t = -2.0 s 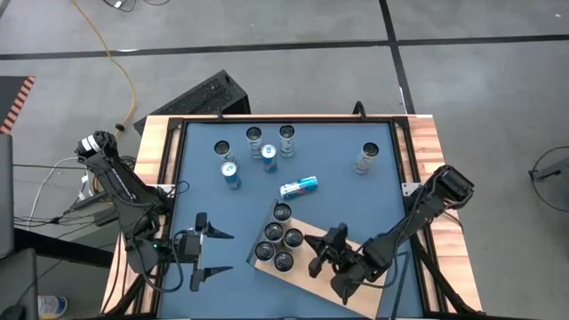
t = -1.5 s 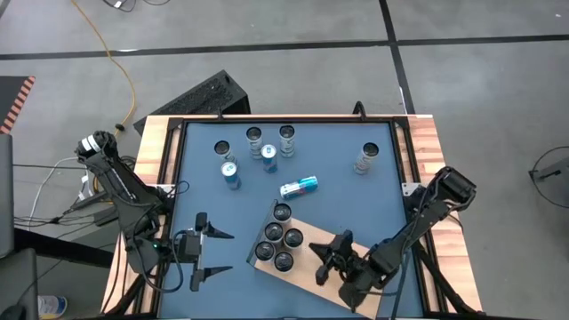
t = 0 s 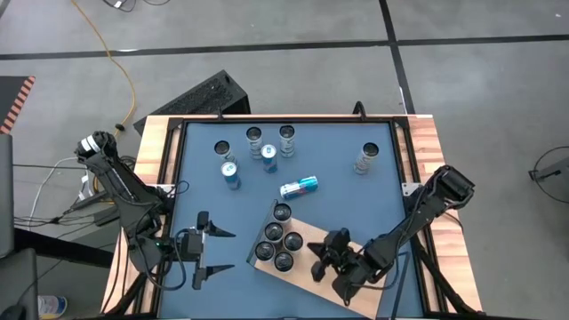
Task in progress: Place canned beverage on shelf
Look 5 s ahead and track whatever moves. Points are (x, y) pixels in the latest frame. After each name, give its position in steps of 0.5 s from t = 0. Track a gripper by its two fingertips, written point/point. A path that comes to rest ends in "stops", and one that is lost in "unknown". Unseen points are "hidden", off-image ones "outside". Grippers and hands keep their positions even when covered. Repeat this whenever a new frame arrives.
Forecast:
robot's left gripper: (236, 237)/(235, 266) (237, 240)/(234, 269) (231, 228)/(227, 256) (231, 229)/(226, 256) (230, 225)/(227, 253) (230, 225)/(228, 252) (231, 223)/(229, 250) (234, 220)/(232, 247) stops
robot's right gripper: (307, 242)/(307, 242) (346, 199)/(346, 199) (349, 175)/(354, 170) (357, 150)/(370, 142) (370, 156)/(383, 149) (366, 154)/(379, 148) (363, 159)/(375, 151) (365, 154)/(378, 146) stops

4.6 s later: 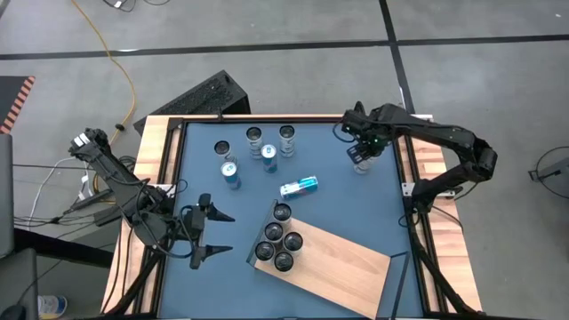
robot's right gripper: (364, 154)/(377, 146) (363, 152)/(376, 143) (362, 155)/(376, 148) (358, 148)/(376, 140) (363, 153)/(381, 146) (360, 154)/(374, 149) (357, 157)/(369, 152) (351, 176)/(363, 171) (327, 204)/(338, 196) (319, 214)/(331, 205) (320, 222)/(332, 213)

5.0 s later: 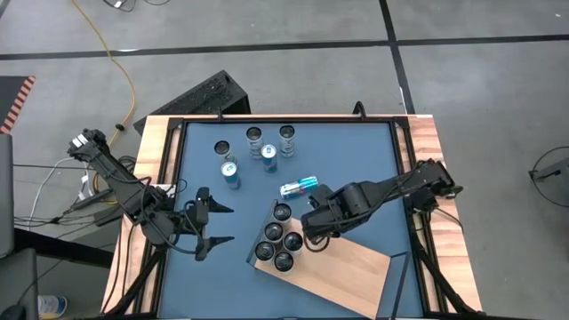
robot's right gripper: (320, 222)/(332, 212) (320, 225)/(331, 214) (317, 228)/(328, 216) (314, 230)/(324, 217) (314, 234)/(326, 217) (311, 234)/(323, 218) (330, 261)/(342, 242) (346, 259)/(353, 253) (347, 246)/(347, 246) (346, 241)/(346, 241) (368, 205)/(368, 205)

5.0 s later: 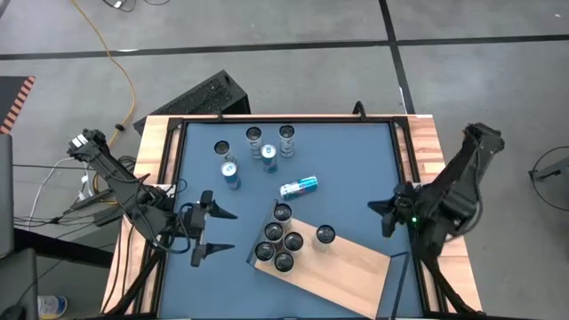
silver can with black top: (324, 238) (324, 238) (324, 238) (324, 238) (321, 237) (318, 236) (312, 232) (309, 231) (306, 231) stops
robot's right gripper: (368, 205)/(368, 205) (345, 223)/(345, 223) (341, 241)/(341, 241) (334, 245)/(334, 245) (331, 245)/(331, 245) (325, 241)/(325, 241) (320, 236)/(320, 236) (315, 234)/(315, 234) stops

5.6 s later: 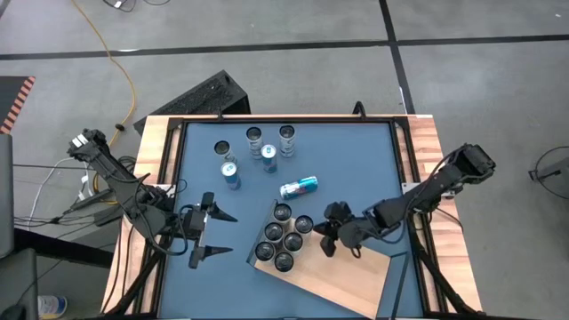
robot's left gripper: (238, 222)/(233, 249) (238, 222)/(233, 249) (234, 212)/(231, 239) (234, 191)/(235, 218) (231, 168)/(233, 193) (230, 167)/(234, 190) (231, 149)/(239, 171) (249, 141)/(258, 161) (251, 129)/(260, 147) (247, 124)/(256, 143) (244, 123)/(254, 142)
robot's right gripper: (312, 228)/(312, 228) (309, 233)/(309, 233) (317, 225)/(317, 225) (316, 192)/(316, 192) (318, 150)/(320, 149) (313, 153)/(323, 146) (308, 146)/(317, 137) (312, 138)/(321, 129) (306, 125)/(314, 113) (294, 123)/(300, 107) (291, 132)/(293, 117)

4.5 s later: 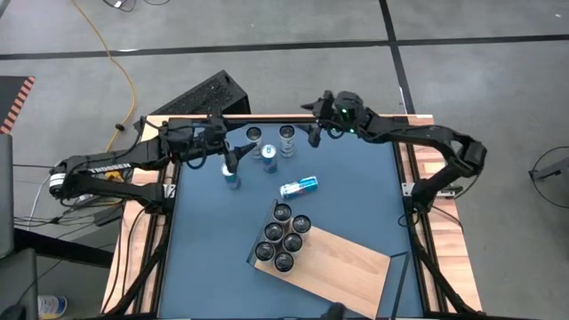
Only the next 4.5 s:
silver can with black top: (287, 141) (287, 141) (287, 141) (288, 140) (293, 133) (299, 126) (307, 153) (315, 188) (324, 224) (326, 247)
robot's left gripper: (247, 124)/(256, 143) (244, 123)/(254, 142) (244, 123)/(254, 141) (244, 124)/(254, 142) (244, 125)/(253, 143) (244, 125)/(253, 143) (244, 128)/(253, 145) (244, 130)/(253, 147) (246, 133)/(254, 150) (246, 135)/(255, 153)
robot's right gripper: (294, 123)/(300, 107) (291, 132)/(293, 117) (287, 139)/(288, 123) (285, 141)/(285, 125) (283, 141)/(284, 128) (291, 128)/(297, 119) (327, 139)/(337, 130) (332, 198)/(341, 188) (325, 228)/(334, 218) (324, 252)/(334, 241)

